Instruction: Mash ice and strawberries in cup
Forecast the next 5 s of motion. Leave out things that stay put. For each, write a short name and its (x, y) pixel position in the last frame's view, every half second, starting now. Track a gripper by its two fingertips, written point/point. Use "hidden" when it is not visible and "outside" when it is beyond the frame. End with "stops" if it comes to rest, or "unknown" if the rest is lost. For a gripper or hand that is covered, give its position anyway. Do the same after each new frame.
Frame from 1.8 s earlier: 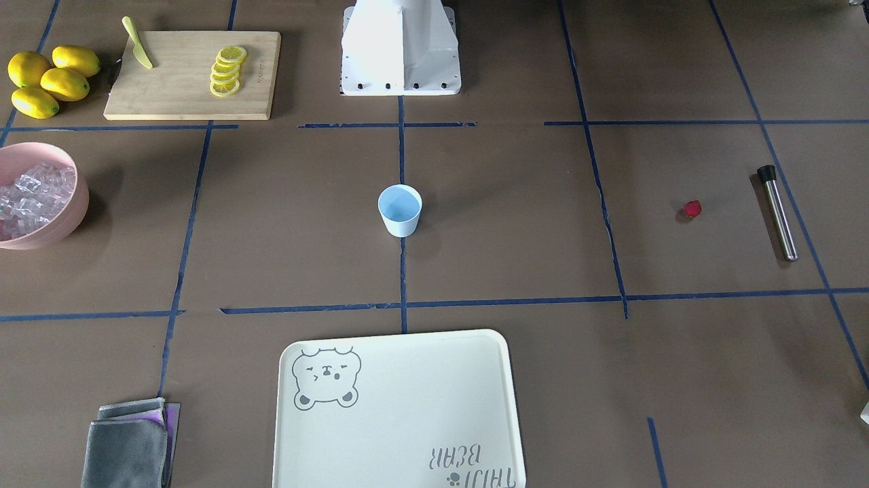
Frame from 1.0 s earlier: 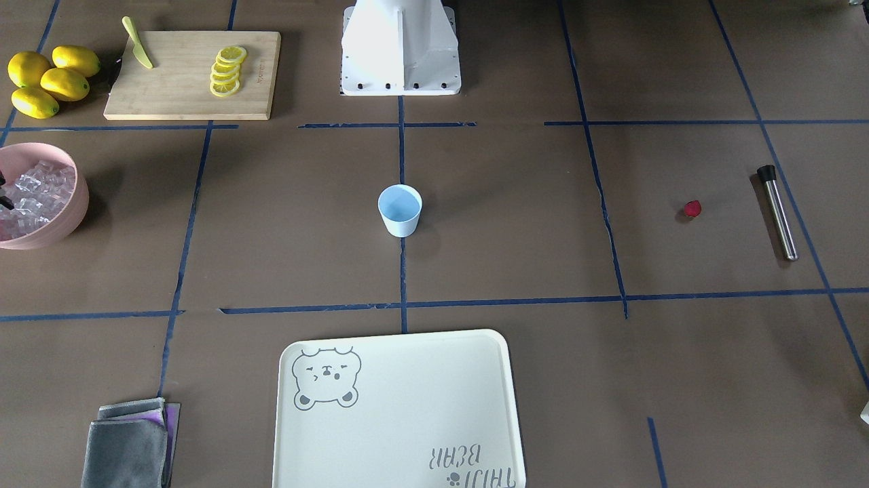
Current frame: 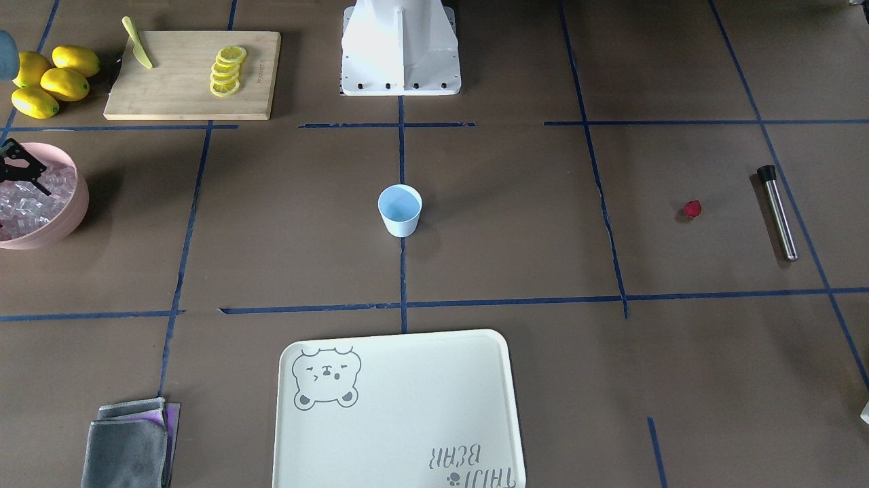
clear ice cube: (29, 206) (29, 206) (30, 206) (49, 211) (69, 216) (155, 214) (282, 204) (357, 194) hidden hidden hidden
robot's right gripper: (49, 193)/(4, 223) (49, 194)/(12, 219) (44, 200)/(24, 213) (23, 201)/(4, 212) (42, 209)/(21, 216) (162, 217)/(142, 223) (297, 201)/(278, 205) (393, 195)/(375, 198) (410, 197)/(392, 199) (425, 191)/(380, 196) (379, 203)/(326, 209)

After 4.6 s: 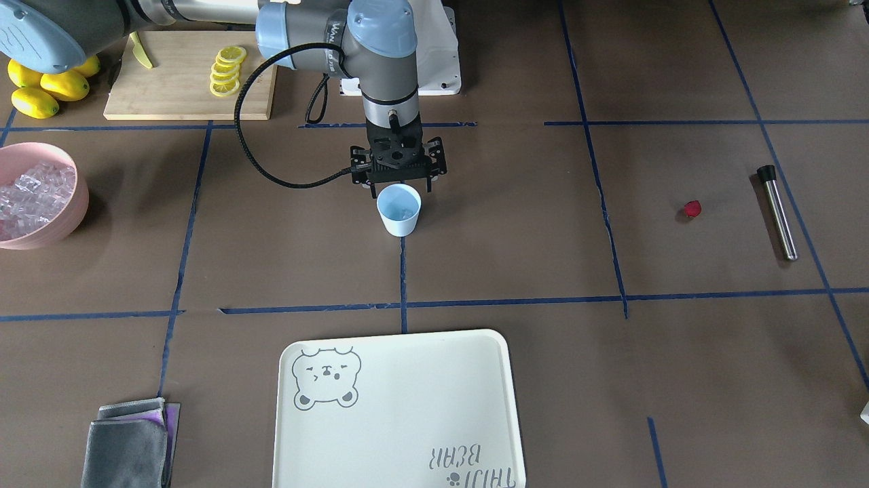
robot's right gripper: (426, 191)/(378, 196) (358, 205)/(304, 212) (205, 210)/(144, 225) (78, 190)/(15, 210) (44, 166)/outside (37, 171)/outside (43, 172)/outside (50, 170)/(9, 185) (51, 172)/(12, 185) (50, 173)/(17, 185) (42, 178)/(29, 183)

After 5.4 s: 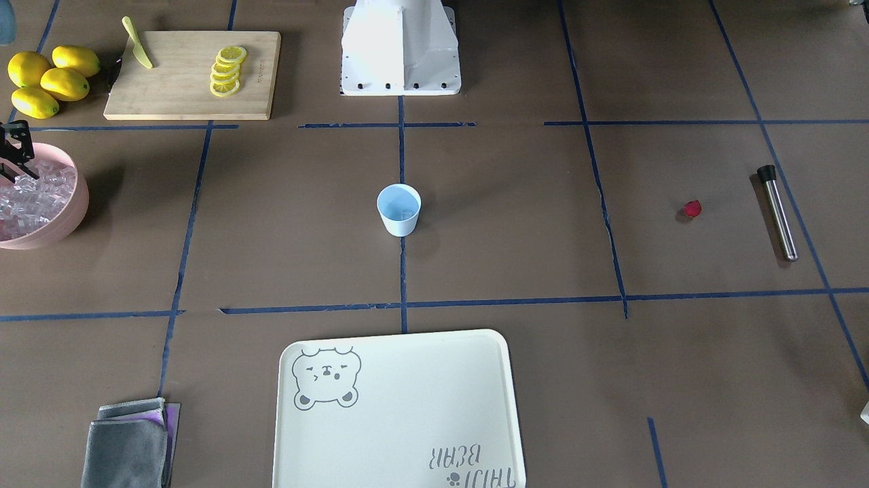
clear ice cube: (26, 183) (118, 196) (211, 207) (330, 201) (404, 196) (404, 196) (396, 212) stops
robot's right gripper: (39, 176)/(26, 181) (73, 193)/(59, 199) (220, 199)/(206, 204) (360, 201)/(346, 204) (417, 189)/(405, 190) (413, 185)/(400, 186) (418, 183)/(385, 186) (392, 189)/(339, 193) (243, 212)/(183, 224) (78, 205)/(16, 226) (1, 180)/outside

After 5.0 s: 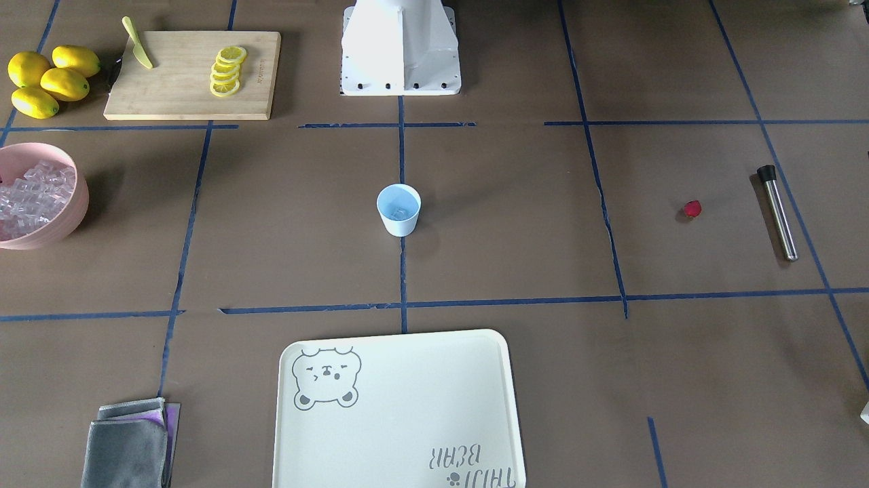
clear ice cube: (5, 210) (5, 210) (5, 210) (5, 210) (5, 210) (5, 210) (15, 218) (24, 225) (97, 223) (236, 211) (374, 198)
robot's right gripper: (1, 180)/outside outside (18, 188)/outside (20, 187)/outside (19, 191)/outside (10, 196)/outside outside (39, 223)/(24, 228) (165, 225)/(150, 229) (309, 207)/(296, 209) (383, 198)/(370, 199)

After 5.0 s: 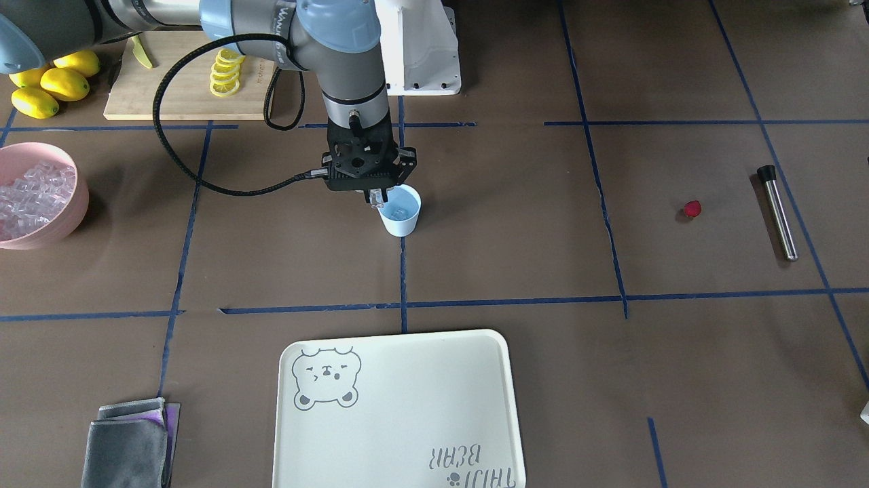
clear ice cube: (376, 198) (390, 198) (400, 200) (402, 206) stops
robot's left gripper: outside outside outside outside outside outside outside outside/(840, 193) (784, 215)/(735, 209) (733, 209)/(688, 203) (724, 209)/(680, 202)
robot's right gripper: (383, 198)/(370, 199) (405, 200)/(392, 200) (407, 196)/(393, 196) (424, 189)/(379, 190) (367, 215)/(309, 217) (127, 243)/(56, 259) outside outside outside stops

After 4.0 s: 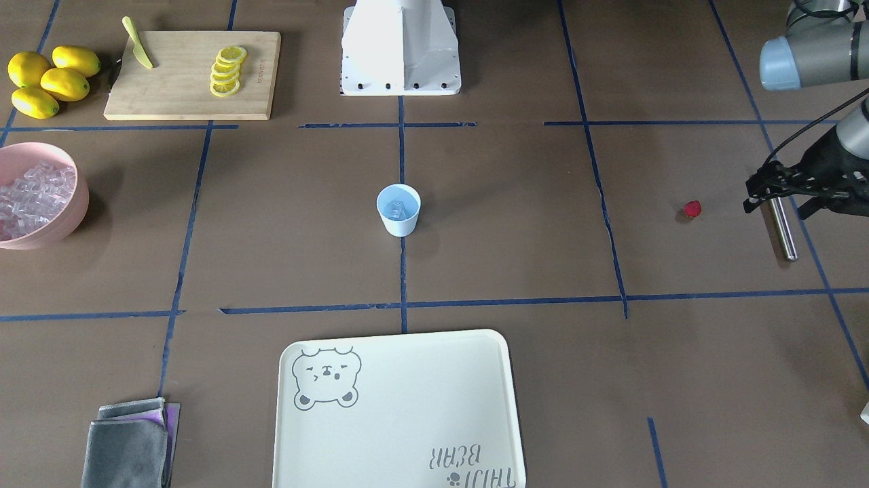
red strawberry: (693, 209) (693, 209) (693, 209) (693, 209) (673, 202) (651, 195) (600, 184) (525, 176) (477, 189) (429, 201) (394, 211)
robot's left gripper: (779, 215)/(729, 209) (732, 209)/(688, 203) (724, 208)/(680, 202) (711, 209)/(679, 204) (697, 208)/(683, 206) (674, 192)/(659, 189) (617, 189)/(601, 187) (515, 163)/(498, 163) (422, 174)/(405, 176) (401, 192)/(384, 195) (424, 185)/(375, 191)

